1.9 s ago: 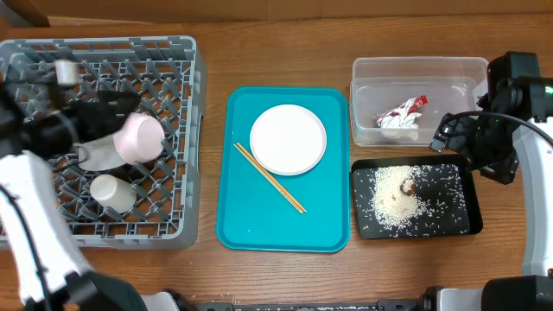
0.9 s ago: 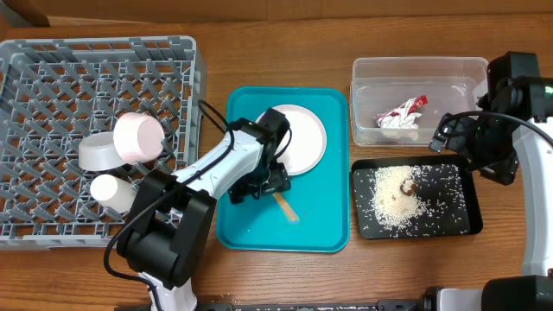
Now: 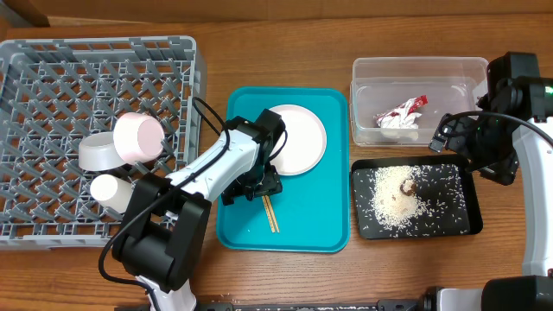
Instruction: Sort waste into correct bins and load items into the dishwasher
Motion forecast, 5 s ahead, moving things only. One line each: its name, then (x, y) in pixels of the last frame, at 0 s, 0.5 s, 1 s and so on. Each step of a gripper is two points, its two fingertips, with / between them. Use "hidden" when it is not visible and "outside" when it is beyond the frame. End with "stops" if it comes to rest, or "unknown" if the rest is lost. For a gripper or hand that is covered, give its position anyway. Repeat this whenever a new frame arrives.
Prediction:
wooden chopstick: (259, 186) (258, 187) (249, 190) (241, 187) (215, 157) (178, 133) (175, 149) stops
wooden chopstick: (264, 186) (264, 186) (264, 186) (264, 186) (264, 186) (264, 186) (264, 186) (263, 186) (243, 175) (197, 147) (175, 144)
white round plate: (288, 139) (288, 139) (288, 139) (288, 139) (288, 139) (288, 139) (288, 139) (290, 139) (302, 138) (307, 137) (307, 137)
robot's left gripper: (233, 202)/(267, 194) (229, 206)/(264, 198) (242, 208)/(246, 207) (243, 208)/(247, 207) (230, 159)/(230, 159) (171, 144)/(177, 144) (229, 158)/(252, 158) (256, 195)/(272, 194) (253, 198)/(253, 197) (174, 136)/(174, 136) (216, 133)/(236, 136)

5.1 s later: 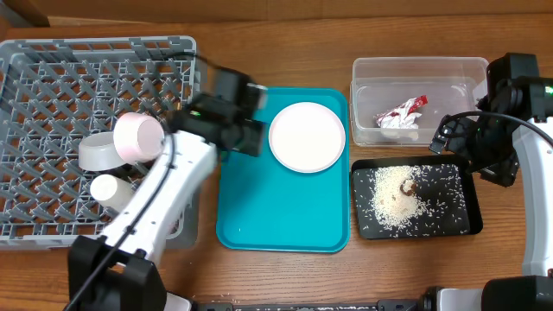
white round plate: (307, 137) (306, 138) (270, 149) (222, 119) (184, 95) (184, 98) (183, 100) stops
robot's left gripper: (243, 132)/(262, 138) (292, 167)/(309, 181) (297, 172)/(297, 172) (227, 81)/(227, 81) (182, 89)/(191, 83) (134, 123)/(177, 112) (145, 175)/(193, 169) (145, 229)/(198, 231) stops
robot's right gripper: (432, 158)/(481, 177) (432, 158)/(481, 177) (432, 158)/(481, 177) (432, 158)/(481, 177) (432, 158)/(481, 178) (397, 113)/(440, 124) (395, 132)/(442, 137) (415, 185)/(466, 186) (422, 181)/(476, 180) (402, 173)/(451, 161) (389, 185)/(433, 178)

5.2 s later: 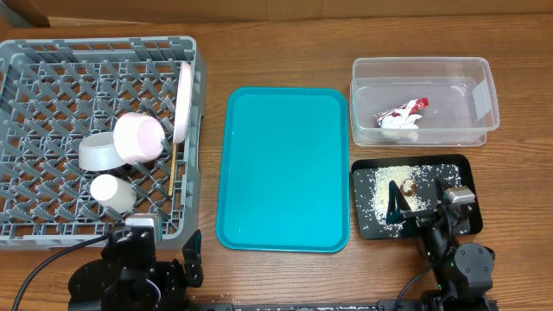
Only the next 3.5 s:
robot's left gripper: (147, 232)/(199, 233) (147, 232)/(199, 233) (147, 232)/(199, 233) (150, 205)/(200, 207) (170, 180)/(215, 186) stops

